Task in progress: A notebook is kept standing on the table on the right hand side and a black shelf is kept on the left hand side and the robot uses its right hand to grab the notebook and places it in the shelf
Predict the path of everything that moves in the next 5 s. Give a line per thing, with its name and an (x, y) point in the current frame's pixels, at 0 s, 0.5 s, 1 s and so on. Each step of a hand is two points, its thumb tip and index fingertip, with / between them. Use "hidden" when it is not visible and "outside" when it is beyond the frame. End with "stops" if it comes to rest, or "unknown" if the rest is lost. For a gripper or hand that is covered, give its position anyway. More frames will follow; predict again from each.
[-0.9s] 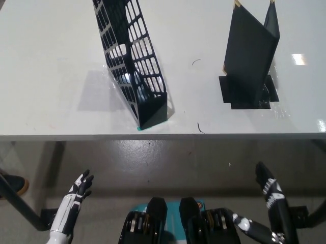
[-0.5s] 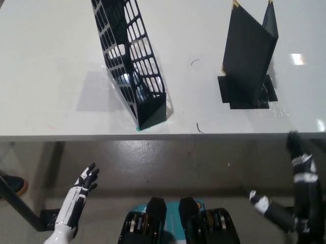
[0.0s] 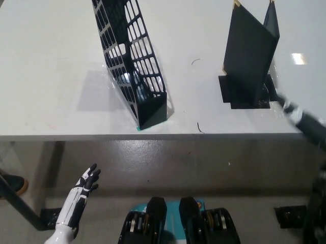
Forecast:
black notebook: (251, 52) (251, 52) (251, 52) (253, 49) (266, 40) (273, 14) (242, 6) (204, 2) (176, 3) (163, 4) (160, 1)
right robot hand: (276, 96)/(325, 58) (276, 47)/(325, 26) (246, 65)/(293, 37) (243, 61)/(279, 48) (256, 41)/(294, 39) (264, 7)/(307, 13) (226, 2)/(273, 4) (188, 0)/(230, 0) (157, 0)/(199, 0) (145, 0)/(189, 0) (145, 0)/(188, 0)

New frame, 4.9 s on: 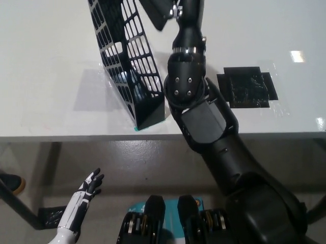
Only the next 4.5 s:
black notebook: (161, 2) (158, 1) (149, 5) (141, 16) (136, 39) (131, 58) stops
left robot hand: (99, 169)/(104, 175) (99, 170)/(104, 177) (100, 171)/(104, 177) (100, 171)/(104, 177) (101, 171)/(105, 178) (101, 171)/(105, 178) (101, 172)/(105, 179) (101, 172)/(105, 179) (105, 167)/(109, 173) (103, 162)/(107, 168)
right robot hand: (145, 0)/(188, 0) (142, 0)/(185, 0) (133, 0)/(178, 0) (129, 7)/(174, 2) (118, 17)/(163, 2) (110, 8)/(161, 0) (174, 0)/(229, 0) (236, 0)/(323, 0) (242, 151)/(301, 88) (228, 197)/(264, 150)

